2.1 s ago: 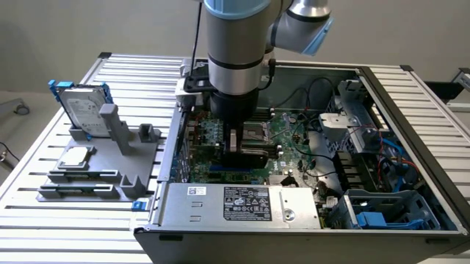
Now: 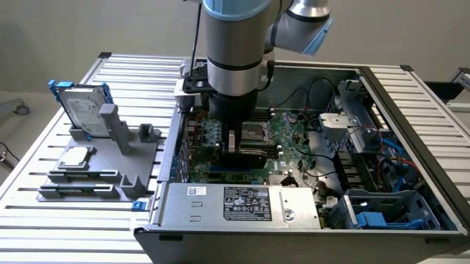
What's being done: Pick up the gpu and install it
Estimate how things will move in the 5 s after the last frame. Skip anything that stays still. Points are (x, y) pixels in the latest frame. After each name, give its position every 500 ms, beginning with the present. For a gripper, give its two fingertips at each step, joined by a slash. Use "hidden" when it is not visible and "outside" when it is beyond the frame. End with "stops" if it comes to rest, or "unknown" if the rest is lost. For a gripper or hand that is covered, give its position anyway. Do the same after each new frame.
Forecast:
gripper: (230, 152)/(230, 158) (230, 152)/(230, 159) (230, 153)/(230, 159) (230, 153)/(230, 160) (230, 153)/(230, 160) (230, 153)/(230, 160) (230, 151)/(230, 160) (230, 147)/(230, 157) (231, 144)/(231, 153) (231, 146)/(231, 149) (231, 147)/(231, 148)

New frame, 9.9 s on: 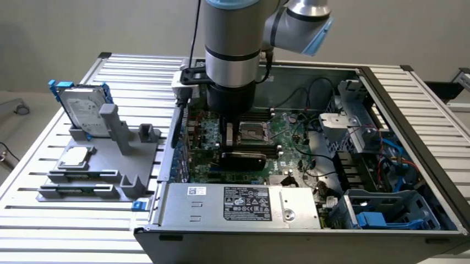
gripper: (228, 149)/(228, 150) (228, 150)/(228, 150) (228, 145)/(228, 145) (225, 144)/(225, 144) (221, 143)/(221, 143) (216, 142)/(216, 142) (211, 142)/(211, 142) (207, 143)/(207, 144) (204, 146)/(204, 147) (202, 146)/(201, 146) (200, 146)/(200, 146)

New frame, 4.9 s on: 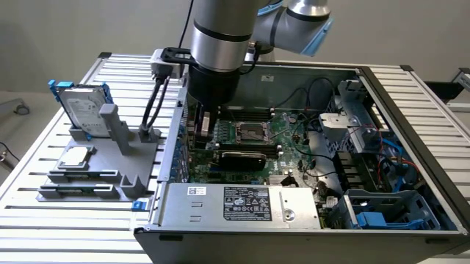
gripper: (200, 146)/(200, 146) (198, 145)/(198, 145) (197, 144)/(197, 145) (196, 143)/(196, 144) (195, 142)/(195, 142) (194, 142)/(194, 142) stops

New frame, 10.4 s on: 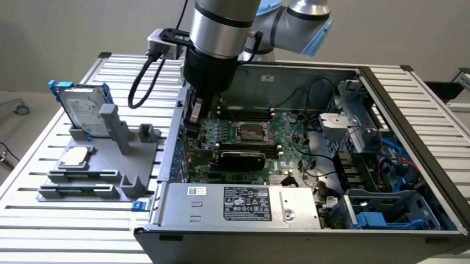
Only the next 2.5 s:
gripper: (193, 135)/(193, 135) (196, 136)/(196, 136) (204, 137)/(204, 137) (214, 138)/(214, 138) (222, 138)/(222, 138) (226, 137)/(226, 137)

